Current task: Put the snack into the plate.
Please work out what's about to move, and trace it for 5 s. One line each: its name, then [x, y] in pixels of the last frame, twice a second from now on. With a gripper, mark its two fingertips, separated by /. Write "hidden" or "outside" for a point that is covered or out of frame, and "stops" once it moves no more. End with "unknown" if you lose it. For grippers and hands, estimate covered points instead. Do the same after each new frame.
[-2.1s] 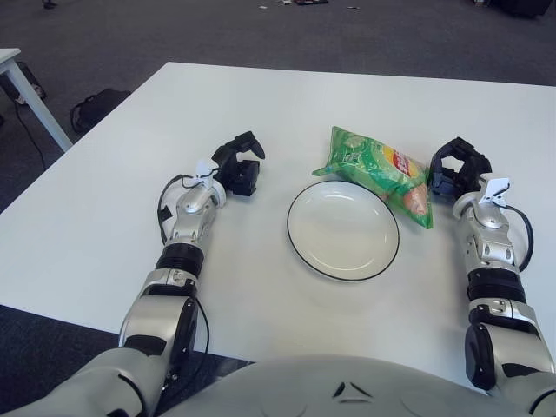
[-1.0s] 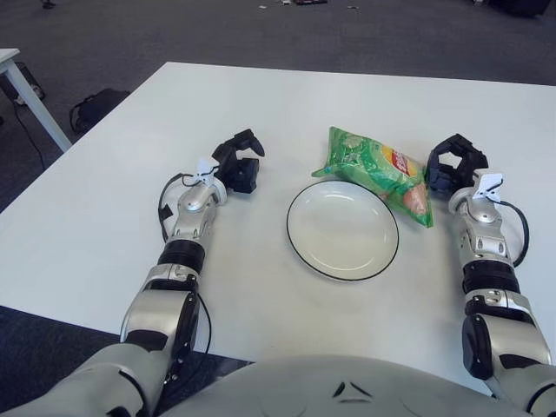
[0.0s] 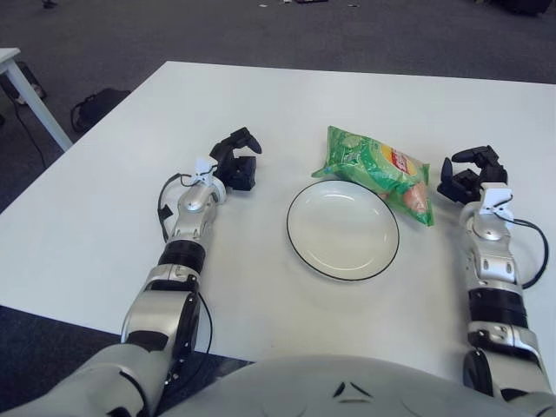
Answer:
right gripper: [447, 157]/[452, 159] [448, 159]/[454, 152] [442, 170]/[449, 148] [424, 195]/[431, 149] [408, 215]/[407, 153] [399, 227]/[394, 156] [392, 219]/[384, 149] [392, 190]/[386, 127] [390, 169]/[387, 109] [380, 161]/[376, 104] [370, 159]/[366, 104]

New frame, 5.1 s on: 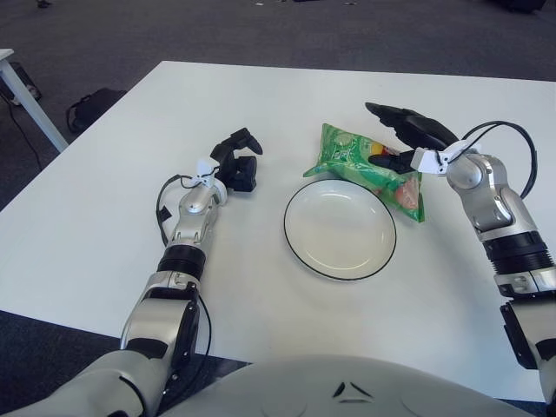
green chip bag: [370, 168] [369, 168] [368, 169] [368, 169] [368, 169] [368, 169] [369, 170] [372, 172] [381, 173] [391, 172] [409, 168]
right gripper: [368, 159]/[365, 104] [362, 160]/[359, 108] [356, 162]/[352, 112] [354, 152]/[349, 112] [355, 149]/[348, 109] [358, 155]/[350, 115] [359, 169]/[349, 130] [360, 178]/[349, 141] [366, 180]/[359, 142] [375, 181]/[371, 142] [391, 176]/[393, 137]

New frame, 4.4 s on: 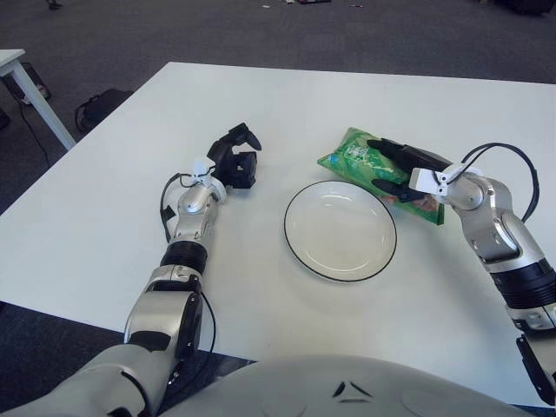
green chip bag: [387, 173] [405, 169] [421, 165] [434, 160] [447, 156] [454, 153] [456, 152] [445, 139] [425, 116] [402, 103] [372, 132]
right gripper: [372, 182]/[367, 142] [388, 177]/[389, 138] [402, 174]/[408, 135] [414, 171]/[422, 134] [425, 169]/[436, 133] [433, 166]/[444, 132] [437, 163]/[449, 130] [428, 151]/[438, 114] [410, 134]/[417, 88] [392, 125]/[392, 74] [373, 154]/[353, 106]

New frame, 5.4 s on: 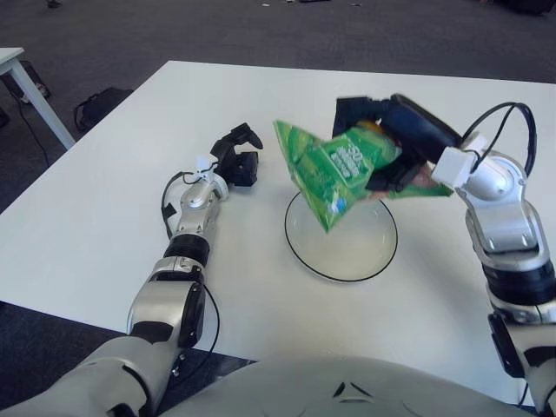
green chip bag: [359, 169] [361, 209] [353, 227] [350, 227] [350, 227] [349, 226] [345, 225] stops
right gripper: [367, 188]/[334, 139] [374, 228]/[332, 187] [387, 253]/[322, 208] [387, 245]/[311, 183] [407, 184]/[341, 116] [446, 114]/[377, 76] [468, 68]/[413, 46] [453, 97]/[432, 72] [462, 106]/[457, 90] [459, 118]/[461, 109] [440, 142]/[443, 138]

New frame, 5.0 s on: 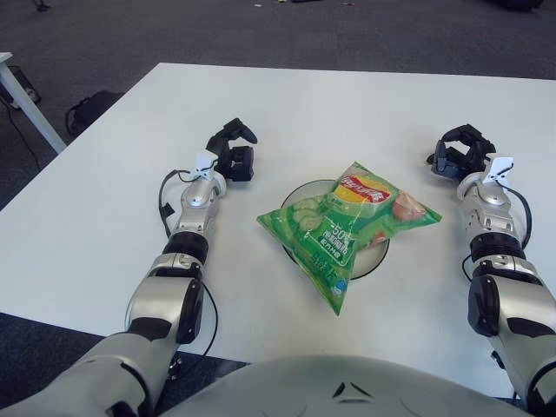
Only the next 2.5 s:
right gripper: [440, 142]/[443, 138] [430, 159]/[434, 153] [425, 165]/[427, 159] stops

